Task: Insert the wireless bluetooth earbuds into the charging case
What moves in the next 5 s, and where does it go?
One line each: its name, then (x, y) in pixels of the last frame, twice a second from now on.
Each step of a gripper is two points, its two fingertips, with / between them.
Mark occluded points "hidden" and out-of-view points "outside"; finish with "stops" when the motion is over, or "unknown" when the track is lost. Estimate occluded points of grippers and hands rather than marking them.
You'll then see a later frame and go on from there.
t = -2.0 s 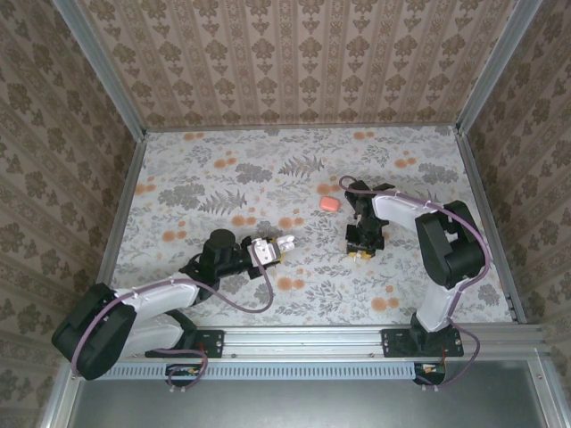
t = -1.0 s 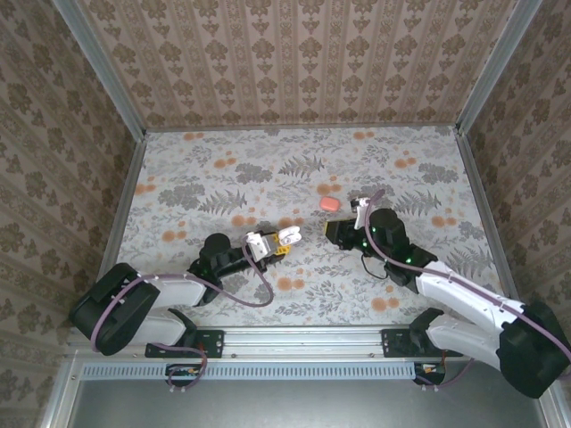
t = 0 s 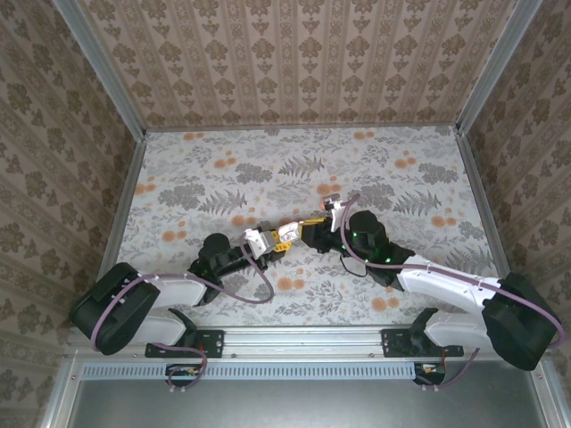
white charging case: (288, 232) (287, 230) (286, 229) (286, 229) (286, 229) (286, 229) (286, 229) (286, 228) (283, 225) (276, 218) (272, 217)
white earbud: (297, 226) (295, 227) (293, 229) (293, 231) (295, 232) (297, 234) (298, 236) (297, 238) (308, 245) (336, 260) (336, 260)
robot's left gripper: (288, 237)/(290, 242) (287, 235)/(289, 241) (286, 234)/(288, 239) (286, 234)/(288, 239) (286, 234)/(288, 239) (286, 234)/(288, 239) (286, 234)/(288, 239) (285, 232)/(287, 238) (285, 233)/(287, 238) (275, 223)/(278, 228) (271, 226)/(275, 230)
robot's right gripper: (298, 226)/(303, 224) (297, 228)/(303, 225) (293, 231)/(300, 226) (289, 232)/(300, 226) (293, 227)/(304, 219) (303, 220)/(314, 213) (314, 230)/(323, 218) (306, 236)/(314, 224) (299, 236)/(306, 224) (310, 228)/(322, 221) (342, 206)/(356, 204)

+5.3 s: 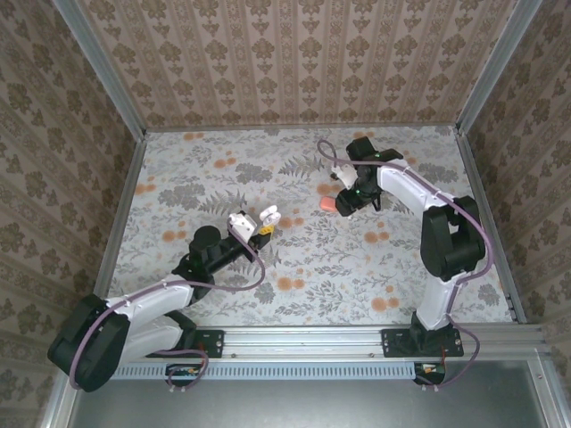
white charging case: (269, 216) (263, 218) (262, 216) (262, 215) (263, 215) (273, 214) (287, 213) (294, 207) stops
white earbud: (349, 218) (349, 218) (349, 218) (349, 218) hidden hidden (319, 201) (306, 202) (300, 204) stops
robot's left gripper: (268, 222)/(272, 226) (262, 224)/(265, 227) (260, 221)/(264, 225) (260, 220)/(263, 224) (261, 220)/(265, 224) (266, 220)/(270, 224) (286, 219)/(289, 223) (295, 212)/(297, 217) stops
robot's right gripper: (343, 210)/(355, 203) (346, 221)/(352, 210) (347, 222)/(352, 214) (351, 219)/(354, 213) (352, 216)/(354, 212) (341, 209)/(344, 205) (316, 202)/(319, 199) (307, 203)/(308, 199) (300, 206)/(301, 201) stops

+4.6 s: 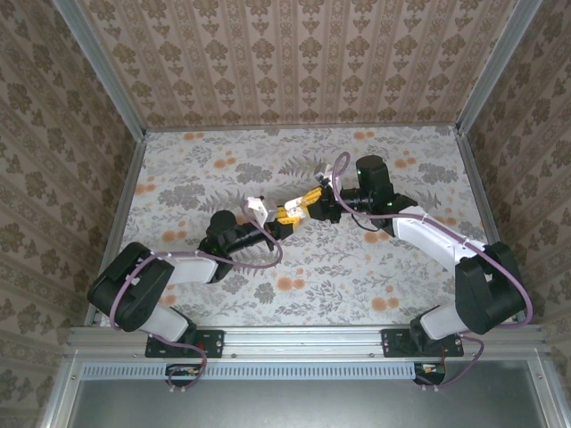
white charging case: (294, 208) (294, 207) (285, 213) (278, 218) (278, 218) (277, 218) (275, 218) (272, 217) stops
white earbud: (299, 205) (299, 208) (290, 214) (283, 219) (282, 219) (281, 219) (279, 219) (276, 218) stops
robot's left gripper: (296, 214)/(299, 218) (296, 213)/(298, 217) (281, 221)/(285, 225) (276, 224)/(280, 228) (276, 225)/(280, 229) (276, 227)/(279, 231) (272, 224)/(275, 228) (269, 223)/(273, 227) stops
robot's right gripper: (300, 207)/(302, 202) (303, 206)/(304, 202) (320, 234)/(324, 232) (329, 259)/(334, 258) (333, 258)/(341, 257) (335, 243)/(349, 248) (340, 250)/(353, 259) (337, 249)/(349, 258) (334, 255)/(344, 262) (335, 258)/(342, 264) (333, 256)/(340, 260)

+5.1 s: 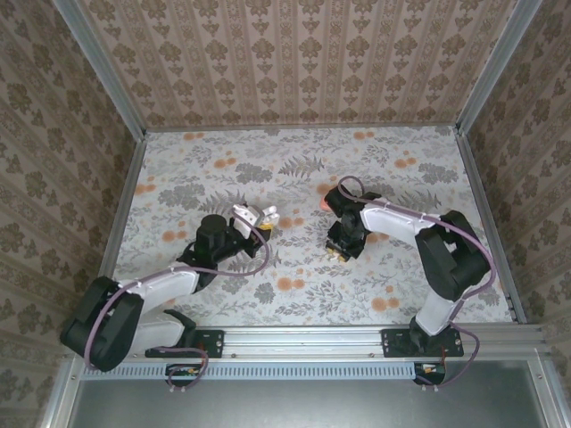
white charging case: (269, 216) (276, 222) (283, 222) (284, 219) (285, 217) (286, 216) (286, 216) (287, 214) stops
white earbud: (335, 257) hidden hidden (291, 218) (291, 217) (289, 216) (288, 216) stops
white earbud: (274, 217) (279, 224) (283, 225) (282, 222) (283, 220) (283, 219) (283, 218) (283, 216) stops
robot's left gripper: (268, 222)/(271, 225) (274, 227)/(278, 230) (281, 229)/(284, 232) (284, 225)/(286, 229) (285, 224)/(287, 227) (287, 224)/(289, 227) (288, 223)/(290, 227) (287, 220)/(290, 223) stops
robot's right gripper: (333, 253)/(339, 257) (318, 233)/(324, 235) (299, 215)/(305, 215) (294, 215)/(300, 214) (296, 214)/(302, 212) (294, 209)/(299, 207) (292, 209)/(298, 207) (295, 210)/(300, 208) (294, 211)/(299, 208) (288, 213)/(296, 208) (287, 210)/(296, 206)

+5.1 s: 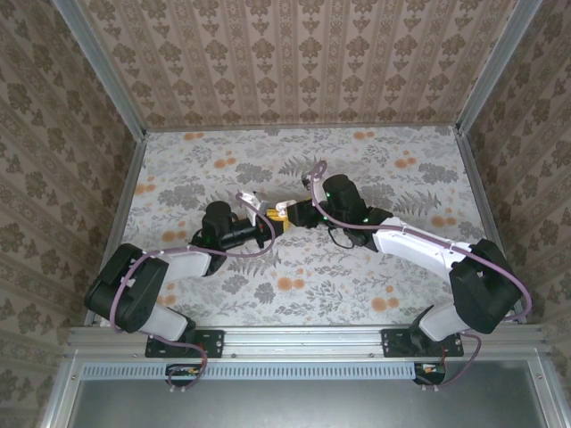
white charging case: (285, 210) (285, 210) (287, 208) (292, 215) (296, 222) (299, 227) (301, 221) (303, 219) (299, 226) (290, 235) (290, 235)
white earbud: (287, 211) (287, 211) (291, 210) (295, 217) (300, 225) (302, 229) hidden hidden hidden hidden hidden
white earbud: (282, 212) (282, 212) (284, 211) (288, 219) (292, 226) (294, 230) hidden hidden hidden hidden hidden
robot's left gripper: (287, 216)/(289, 220) (287, 216)/(289, 219) (287, 214)/(289, 218) (294, 222)/(296, 228) (297, 230)/(298, 236) (297, 230)/(298, 236) (298, 224)/(300, 228) (302, 221)/(306, 222) (297, 229)/(301, 227) (291, 235)/(295, 233) (261, 238)/(278, 231)
robot's right gripper: (287, 210)/(296, 206) (287, 207)/(297, 204) (298, 198)/(308, 195) (313, 219)/(325, 199) (308, 243)/(312, 214) (304, 245)/(304, 221) (318, 237)/(325, 217) (333, 216)/(350, 212) (335, 220)/(352, 219) (335, 220)/(352, 219) (340, 215)/(362, 215)

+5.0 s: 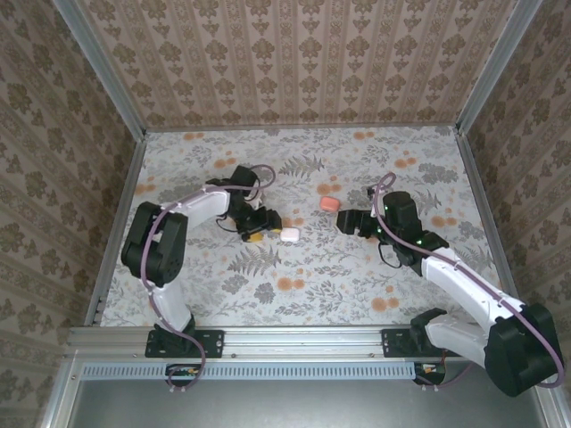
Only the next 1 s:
robot's left gripper: (262, 238)/(279, 232) (181, 214)/(214, 208) (172, 215)/(204, 214)
robot's right gripper: (339, 215)/(361, 216) (378, 198)/(410, 200) (390, 200)/(421, 201)

